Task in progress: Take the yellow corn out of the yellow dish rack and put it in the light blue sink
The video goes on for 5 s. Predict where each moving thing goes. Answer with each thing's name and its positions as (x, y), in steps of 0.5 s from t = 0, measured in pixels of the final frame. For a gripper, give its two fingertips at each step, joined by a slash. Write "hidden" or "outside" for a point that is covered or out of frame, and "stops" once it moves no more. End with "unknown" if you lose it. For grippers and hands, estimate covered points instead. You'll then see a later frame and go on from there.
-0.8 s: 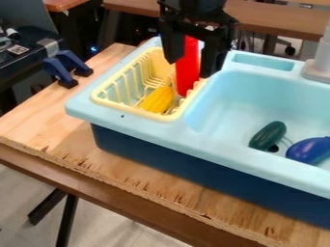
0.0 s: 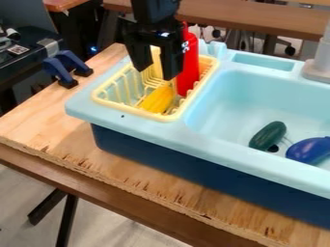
yellow corn: (156, 102) (156, 102) (156, 102) (156, 102) (155, 101) (153, 100) (148, 81) (185, 61) (206, 73) (216, 90) (234, 110)
black robot gripper: (142, 70)/(170, 79) (140, 75)/(167, 84) (137, 80)/(164, 90) (135, 85)/(160, 95) (140, 96)/(164, 106) (145, 104)/(166, 114) (144, 83)/(164, 92) (184, 62)/(205, 71) (203, 75)/(225, 84) (212, 92)/(233, 101) (229, 113)/(250, 123)

